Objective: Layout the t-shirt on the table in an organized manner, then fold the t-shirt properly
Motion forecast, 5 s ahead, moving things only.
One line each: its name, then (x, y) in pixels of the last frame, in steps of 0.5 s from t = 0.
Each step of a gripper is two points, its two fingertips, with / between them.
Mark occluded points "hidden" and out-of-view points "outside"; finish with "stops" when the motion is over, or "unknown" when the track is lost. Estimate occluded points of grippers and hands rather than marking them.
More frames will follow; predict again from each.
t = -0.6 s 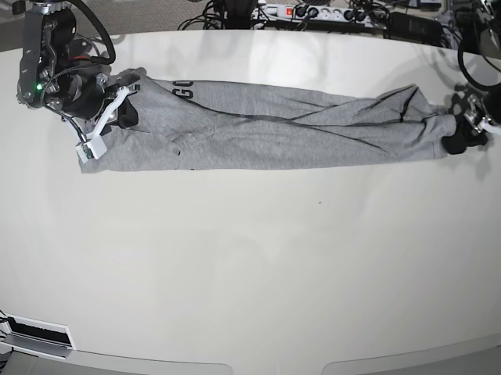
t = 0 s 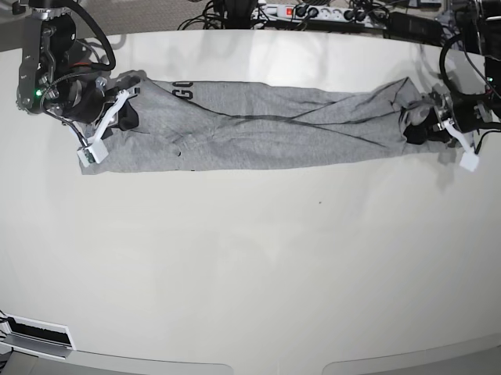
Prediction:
grey t-shirt with black lettering: (264, 127) (275, 127) (287, 127) (315, 129) (313, 130) (283, 127) (271, 123) (270, 120) (270, 120) (270, 120) (221, 127)
robot's left gripper: (409, 116)/(407, 117) (441, 125)/(439, 126) (446, 149)/(444, 149) (482, 163)/(480, 162) (463, 166)/(461, 165) (390, 170)/(389, 168) (343, 157)/(342, 156) (352, 167)/(352, 167) (446, 197)/(446, 197) (453, 194)/(453, 194) (454, 194)/(453, 194)
robot's right gripper: (142, 124)/(141, 125) (147, 141)/(146, 141) (147, 140)/(146, 140) (144, 138)/(144, 139) (146, 139)/(145, 139) (146, 142)/(145, 142) (146, 142)/(145, 142) (118, 190)/(117, 191) (101, 140)/(80, 136) (174, 112)/(156, 112) (172, 112)/(170, 112)

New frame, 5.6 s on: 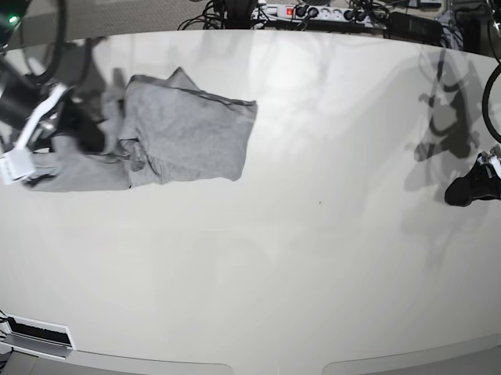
grey t-shirt with black lettering: (147, 138) (185, 135) (223, 133) (231, 132) (233, 132) (239, 130) (244, 129) stops
robot's left gripper: (453, 194)/(453, 194) (454, 194)/(453, 194) (452, 195)/(452, 195) (346, 126)/(346, 126) (299, 64)/(299, 64) (300, 102)/(300, 102) (297, 174)/(297, 174) (310, 188)/(310, 188) (331, 135)/(331, 134) (368, 15)/(368, 15) outside
robot's right gripper: (103, 149)/(100, 151) (257, 146)/(253, 149) (288, 146)/(259, 190) (195, 189)/(194, 190) (178, 178)/(177, 179) (188, 151)/(188, 152) (208, 111)/(207, 112) (171, 163)/(171, 164) (119, 134)/(118, 135) (105, 35)/(104, 36) outside

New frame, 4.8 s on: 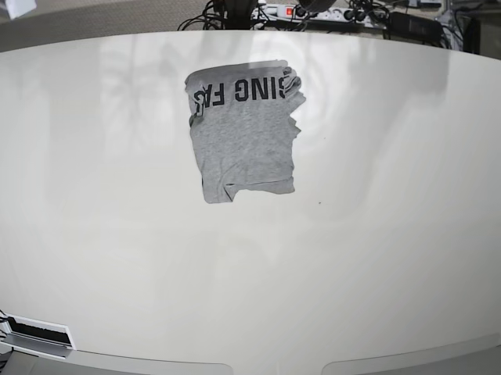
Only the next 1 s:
robot's left gripper: outside outside (351, 19)/(351, 19)
robot's right gripper: outside outside (155, 0)/(154, 0)

